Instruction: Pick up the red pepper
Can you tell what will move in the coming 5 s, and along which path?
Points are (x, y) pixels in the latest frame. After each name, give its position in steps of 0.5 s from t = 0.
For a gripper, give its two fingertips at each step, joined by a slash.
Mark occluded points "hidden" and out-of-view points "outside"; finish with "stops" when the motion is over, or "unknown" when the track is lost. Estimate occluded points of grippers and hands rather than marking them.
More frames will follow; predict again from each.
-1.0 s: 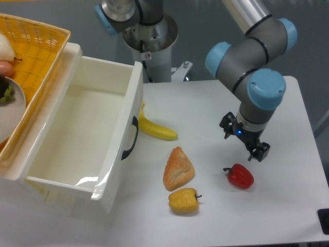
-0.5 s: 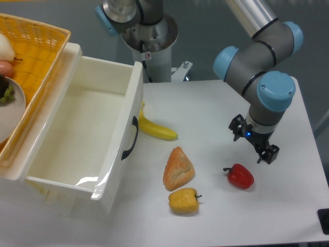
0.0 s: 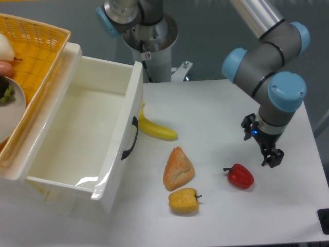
red bell pepper: (240, 176) (240, 176) (240, 176) (240, 176) (240, 176) (240, 176) (240, 176) (240, 176) (247, 169) (256, 160) (263, 151)
gripper: (262, 165)/(246, 141) (268, 171)/(256, 147) (257, 179)/(250, 155) (238, 188)/(239, 164) (237, 187)/(241, 164) (234, 185)/(239, 163) (232, 187)/(237, 165) (232, 186)/(236, 168) (238, 181)/(239, 168) (251, 171)/(247, 159) (263, 157)/(255, 145)

